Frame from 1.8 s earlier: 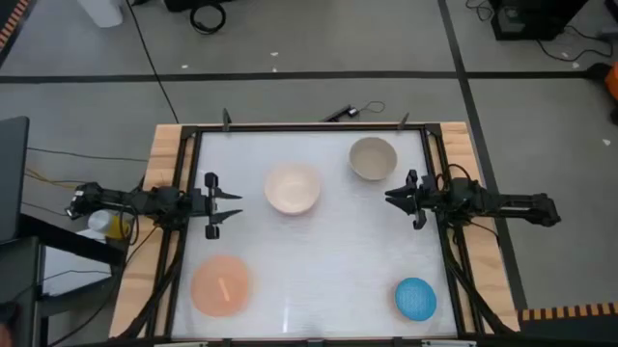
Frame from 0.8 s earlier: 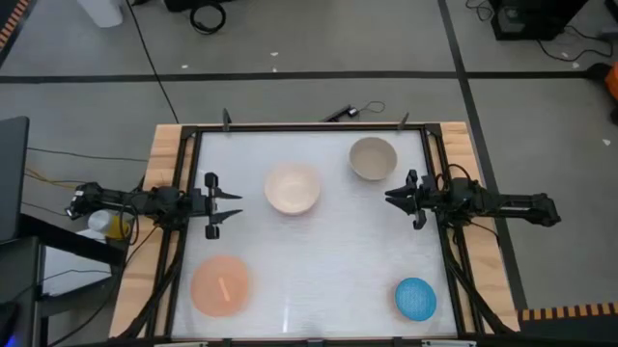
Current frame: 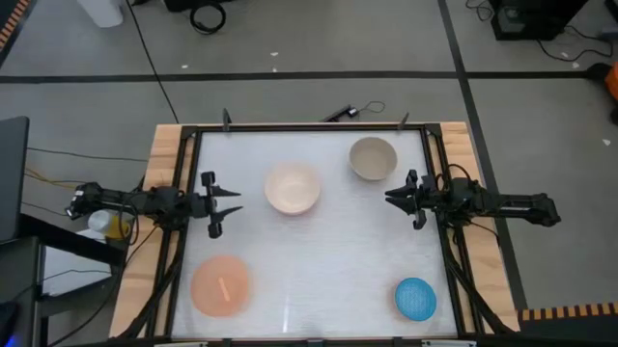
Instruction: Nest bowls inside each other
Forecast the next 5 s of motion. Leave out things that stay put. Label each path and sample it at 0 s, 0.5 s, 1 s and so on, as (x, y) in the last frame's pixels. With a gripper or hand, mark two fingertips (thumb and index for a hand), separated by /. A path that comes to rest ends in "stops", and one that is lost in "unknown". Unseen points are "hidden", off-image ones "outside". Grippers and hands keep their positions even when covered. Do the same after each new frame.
grey-beige bowl: (373, 159) (373, 159) (373, 159) (373, 159) (362, 160) (343, 162) (324, 164) (301, 180) (294, 190) stops
robot's left gripper: (241, 195)/(242, 206) (239, 187)/(242, 198) (238, 186)/(240, 196) (233, 180)/(234, 191) (235, 182)/(235, 191) (234, 182)/(235, 192) (233, 175)/(235, 184) (235, 177)/(237, 186) (238, 181)/(240, 190) (241, 182)/(243, 191) (248, 212)/(249, 223)
robot's right gripper: (385, 199)/(385, 193) (390, 175)/(391, 171) (385, 173)/(387, 170) (391, 148)/(397, 145) (393, 152)/(398, 149) (382, 157)/(383, 156) (341, 140)/(341, 139) (302, 163)/(302, 162) (302, 170)/(305, 165) (310, 169)/(314, 162) (322, 179)/(327, 172)

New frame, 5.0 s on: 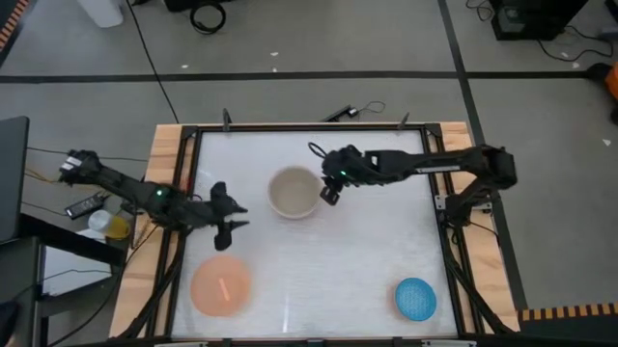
robot's left gripper: (248, 212)/(249, 223) (224, 245)/(225, 255) (221, 250)/(221, 261) (222, 248)/(222, 259) (224, 246)/(223, 257) (223, 247)/(223, 258) (224, 245)/(224, 256) (225, 251)/(224, 262) (235, 249)/(235, 260) (237, 247)/(237, 258) (242, 247)/(243, 258)
robot's right gripper: (322, 179)/(327, 172) (333, 195)/(337, 189) (332, 202)/(336, 195) (304, 230)/(307, 223) (274, 246)/(277, 238) (251, 256)/(254, 248) (239, 258)/(242, 249) (234, 261)/(238, 247) (242, 265)/(245, 251) (245, 271)/(249, 260) (247, 260)/(252, 252)

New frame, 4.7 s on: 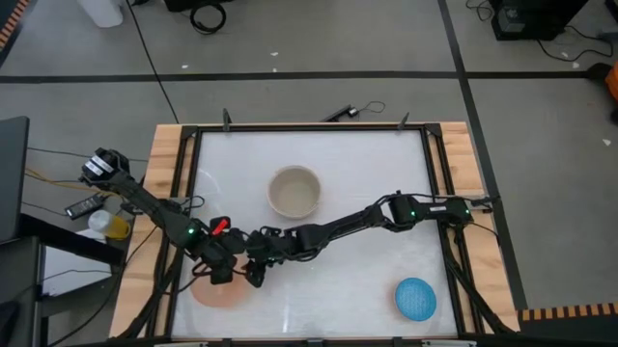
pale pink bowl: (295, 193) (295, 193) (295, 193) (295, 193) (295, 193) (312, 191) (311, 191) (301, 195) stops
orange bowl: (220, 278) (237, 279) (266, 222) (286, 191) (294, 191) (312, 188) (311, 188) (301, 193) stops
robot's left gripper: (238, 247)/(238, 258) (243, 245)/(244, 256) (247, 227)/(249, 239) (243, 220)/(246, 232) (243, 222)/(246, 233) (244, 220)/(247, 231) (243, 224)/(246, 235) (243, 225)/(246, 236) (243, 226)/(246, 238) (245, 221)/(249, 233) (246, 221)/(249, 233)
robot's right gripper: (241, 267)/(247, 257) (251, 261)/(253, 256) (275, 213)/(275, 212) (308, 168)/(308, 168) (317, 179)/(324, 172) (323, 184)/(331, 175) (332, 198)/(340, 191) (342, 190)/(349, 182) (398, 275)/(403, 264) (413, 287)/(418, 277) (411, 285)/(413, 279)

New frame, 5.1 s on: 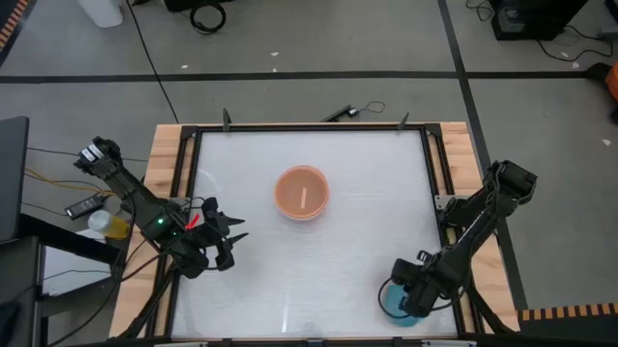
small blue bowl: (405, 304) (339, 256) (313, 214) (302, 197) stops
robot's left gripper: (246, 221)/(249, 233) (248, 224)/(252, 235) (249, 224)/(253, 235) (251, 206)/(257, 216) (252, 202)/(258, 211) (252, 199)/(258, 208) (252, 200)/(258, 209) (253, 210)/(259, 220) (255, 206)/(258, 218) (243, 201)/(243, 204) (242, 194)/(242, 194)
robot's right gripper: (407, 288)/(408, 286) (341, 238)/(341, 237) (312, 177)/(312, 176) (309, 183)/(314, 174) (322, 159)/(328, 150) (305, 164)/(311, 156) (316, 161)/(321, 153) (336, 226)/(337, 216) (359, 228)/(359, 227) (373, 201)/(373, 201) (373, 199)/(373, 199)

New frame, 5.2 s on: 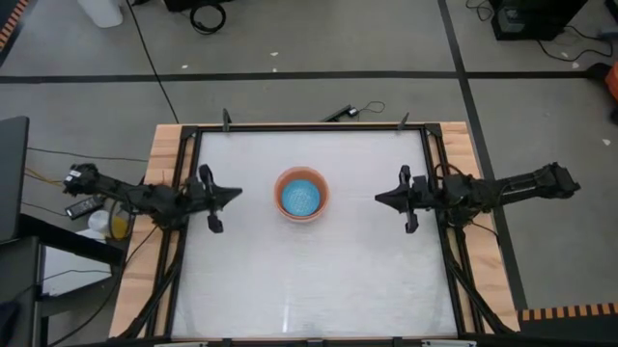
robot's left gripper: (242, 190)/(242, 190) (242, 187)/(242, 187) (240, 189)/(240, 189) (239, 184)/(239, 184) (238, 204)/(238, 204) (241, 193)/(241, 193) stops

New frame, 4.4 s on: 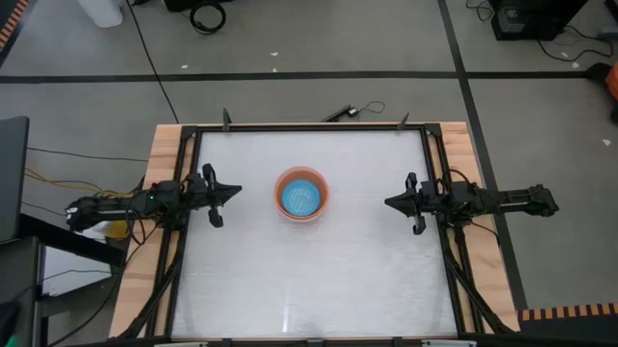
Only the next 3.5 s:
human hand: outside outside (0, 325)/(8, 316) (0, 320)/(11, 311) stops

